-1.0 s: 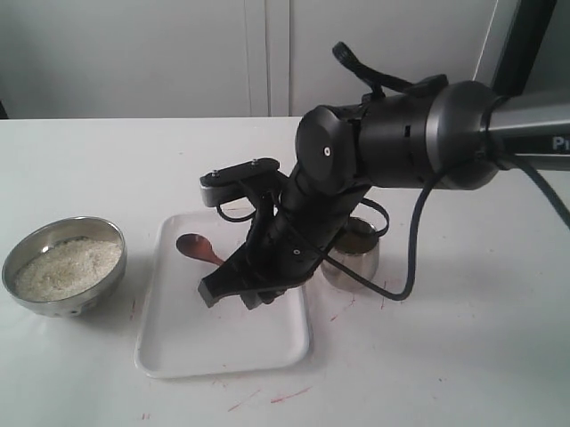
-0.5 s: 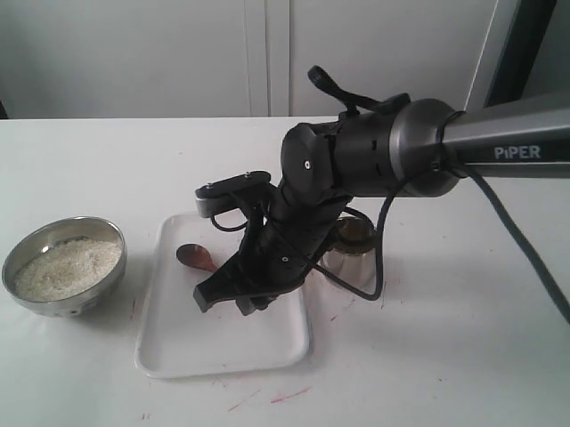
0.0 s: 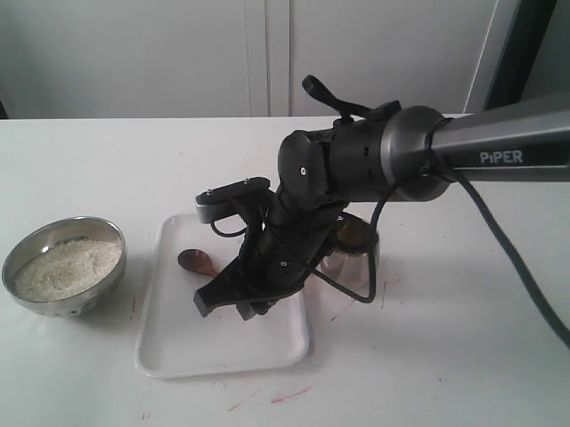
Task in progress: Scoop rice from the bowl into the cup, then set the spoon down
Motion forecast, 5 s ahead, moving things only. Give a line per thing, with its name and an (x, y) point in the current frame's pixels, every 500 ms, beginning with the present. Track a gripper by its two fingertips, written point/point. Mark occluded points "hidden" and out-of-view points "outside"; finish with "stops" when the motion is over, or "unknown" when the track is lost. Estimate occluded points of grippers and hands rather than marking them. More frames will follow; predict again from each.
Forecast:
robot's right gripper: (244, 312)/(258, 305) (243, 313)/(257, 306) (239, 315)/(261, 304) (232, 250)/(233, 250) (256, 152)/(256, 151) (378, 187)/(378, 187) (477, 289)/(477, 288) (485, 334)/(485, 334) (477, 352)/(477, 352) (477, 353)/(477, 353) (470, 404)/(470, 403)

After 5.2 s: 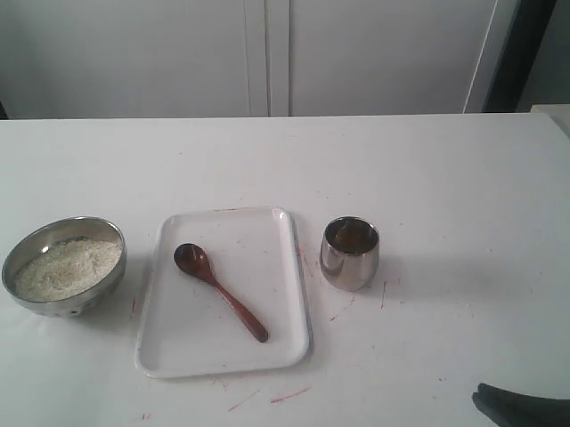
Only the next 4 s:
robot's right gripper: (480, 400)/(480, 400) (520, 373)/(520, 373) outside outside stops

